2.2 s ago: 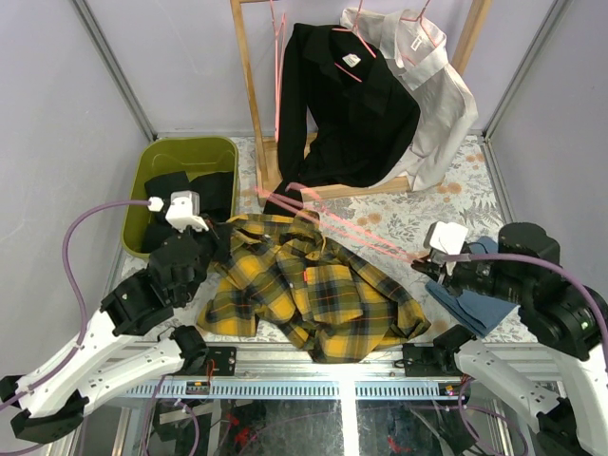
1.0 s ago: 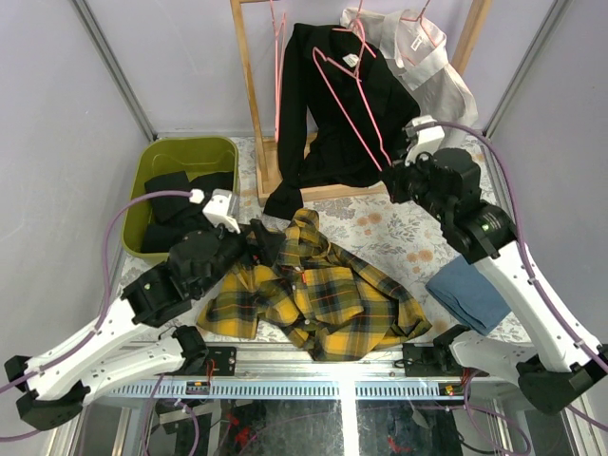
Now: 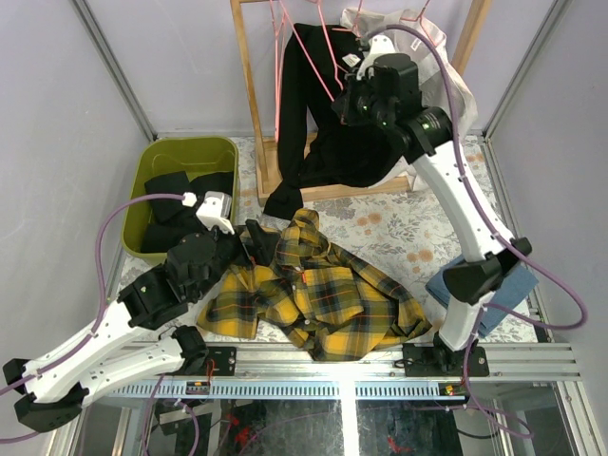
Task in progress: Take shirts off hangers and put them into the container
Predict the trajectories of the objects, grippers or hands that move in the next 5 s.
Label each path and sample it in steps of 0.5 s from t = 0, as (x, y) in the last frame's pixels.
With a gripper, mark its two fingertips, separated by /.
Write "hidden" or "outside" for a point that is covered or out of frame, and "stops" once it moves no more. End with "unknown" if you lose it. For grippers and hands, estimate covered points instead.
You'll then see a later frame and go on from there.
yellow plaid shirt: (312, 291) (312, 291) (312, 291) (312, 291) (312, 291) (313, 291) (312, 250) (326, 269) (331, 280) (341, 278) (326, 276)
pink wire hanger: (317, 43) (315, 59) (317, 68) (320, 71) stops
pink wire hanger: (279, 70) (285, 70) (282, 70) (291, 66) (288, 68) (286, 69) (289, 69) (285, 70) (293, 65) (285, 70) (290, 68)
robot's left gripper: (245, 229)/(279, 234) (248, 230)/(283, 235) (250, 231)/(285, 235) (273, 232)/(307, 239) (291, 256)/(323, 265) (307, 279)/(308, 279) (298, 192)/(299, 193) (328, 273)/(331, 275) (333, 292)/(358, 312) (345, 301)/(368, 318) (340, 300)/(342, 301)
robot's right gripper: (335, 105)/(335, 105) (335, 121)/(337, 120) (334, 151)/(359, 144) (361, 184)/(391, 174) (361, 210)/(389, 202) (361, 217)/(390, 211) (373, 215)/(404, 211) (392, 208)/(425, 209) (391, 209)/(423, 210) stops

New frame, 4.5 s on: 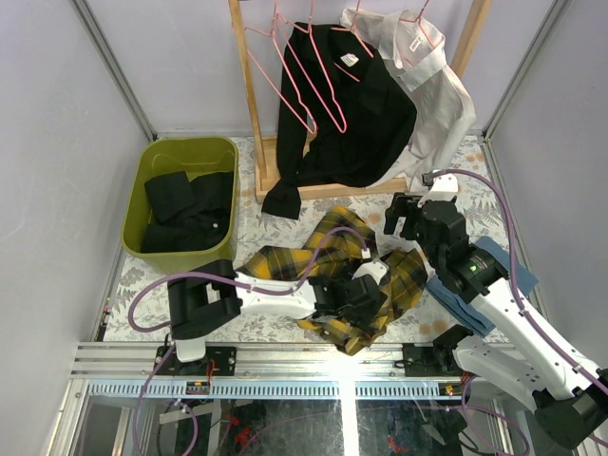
yellow plaid shirt: (342, 278) (325, 276) (301, 253) (264, 227) (232, 205) (231, 215) (228, 218) (228, 218) (226, 215) (223, 211) (219, 208)
robot's left gripper: (346, 301)/(368, 316) (337, 298)/(339, 299) (289, 250)/(291, 250) (236, 218)/(239, 218) (159, 164)/(161, 163) (196, 219)/(198, 219) (174, 212)/(206, 204) (211, 194)/(246, 189) (284, 248)/(314, 259) (284, 271)/(311, 281) (290, 245)/(291, 245)

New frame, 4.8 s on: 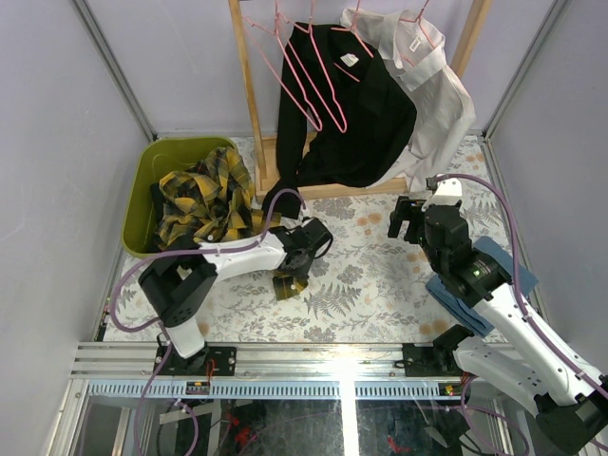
yellow plaid shirt: (220, 209) (217, 205) (214, 201) (216, 196) stops
robot's left gripper: (295, 271)/(297, 271) (194, 158)/(194, 158) (184, 223)/(186, 223) (172, 231)/(200, 226) (179, 198)/(216, 187) (263, 213)/(292, 218) (265, 225)/(287, 228) (255, 236)/(281, 238) (274, 239)/(279, 239) (272, 243)/(273, 243) (266, 240)/(277, 242)

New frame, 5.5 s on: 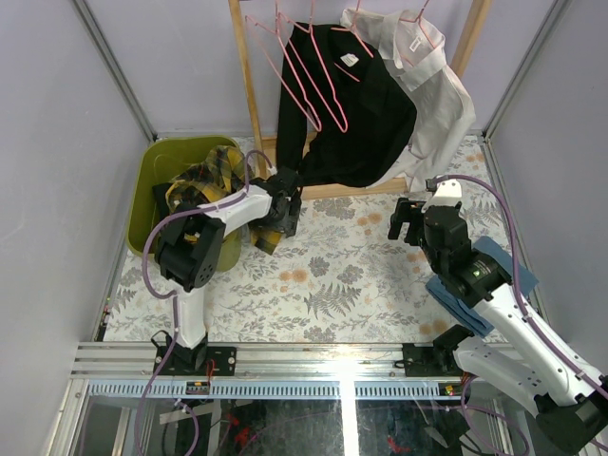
yellow plaid shirt: (217, 197) (217, 196) (214, 191) (202, 201) (200, 204) stops
robot's left gripper: (259, 230)/(284, 233) (277, 234)/(280, 234) (264, 181)/(265, 181) (180, 181)/(181, 181) (196, 197)/(200, 196) (172, 181)/(203, 171) (213, 241)/(224, 236) (191, 234)/(221, 220) (177, 226)/(207, 211) (175, 230)/(205, 212) (170, 227)/(200, 209)
robot's right gripper: (393, 216)/(426, 217) (393, 218)/(426, 219) (393, 218)/(426, 219) (392, 218)/(425, 219) (393, 219)/(426, 220) (393, 220)/(426, 221) (393, 216)/(427, 215) (402, 181)/(439, 178) (410, 141)/(455, 136) (413, 106)/(448, 106) (394, 94)/(422, 90)

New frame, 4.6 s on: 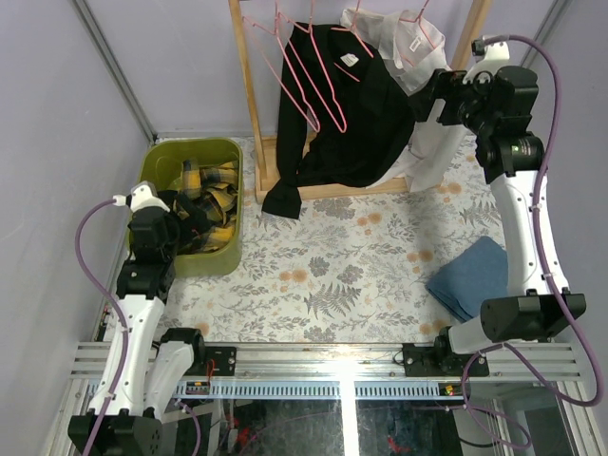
black shirt: (342, 116) (342, 116) (342, 116) (338, 115) (339, 111) (341, 107) (355, 123) (405, 148) (412, 178) (364, 228) (336, 244)
pink wire hanger: (353, 57) (353, 57) (353, 57) (350, 56) (353, 50) (359, 42) (383, 64) (444, 95) (444, 125) (368, 178) (336, 185)
robot's left gripper: (173, 228)/(203, 211) (171, 227)/(200, 209) (171, 227)/(201, 209) (172, 227)/(201, 209) (172, 227)/(202, 209) (172, 227)/(201, 209) (171, 227)/(201, 209) (171, 227)/(201, 209) (171, 227)/(201, 209) (169, 226)/(199, 208) (151, 209)/(180, 188)
robot's right gripper: (410, 98)/(444, 96) (380, 96)/(408, 90) (375, 103)/(400, 95) (370, 103)/(377, 100) (372, 100)/(373, 99) (375, 90)/(375, 90) (400, 122)/(400, 122) (467, 168)/(468, 168) (488, 200)/(488, 200) (427, 239)/(427, 239) (396, 204)/(396, 204)

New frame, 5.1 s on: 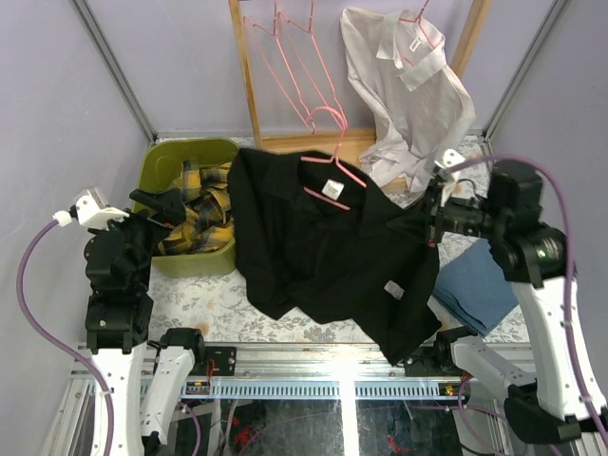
black shirt: (331, 244) (336, 260) (337, 271) (337, 274) (336, 275) (335, 276) stops
pink wire hanger: (332, 181) (328, 197) (321, 216) (316, 225) (311, 230) (306, 235) (307, 236) (307, 236) (306, 237) (301, 239) (295, 242)
robot's left gripper: (150, 207)/(179, 187) (213, 188)/(233, 182) (287, 206)/(303, 216) (284, 195)/(302, 203) (290, 202)/(300, 206) (298, 201)/(301, 202) (300, 203)/(302, 203) (300, 203)/(305, 204) (301, 200)/(304, 201) (298, 206)/(298, 206) (292, 205)/(292, 205)
robot's right gripper: (387, 219)/(387, 219) (380, 232)/(380, 232) (372, 243)/(373, 242) (364, 255)/(364, 255) (359, 256)/(359, 256) (359, 257)/(359, 257) (359, 259)/(359, 259) (359, 259)/(359, 259) (359, 260)/(359, 260) (349, 255)/(361, 236) (336, 241)/(342, 231)

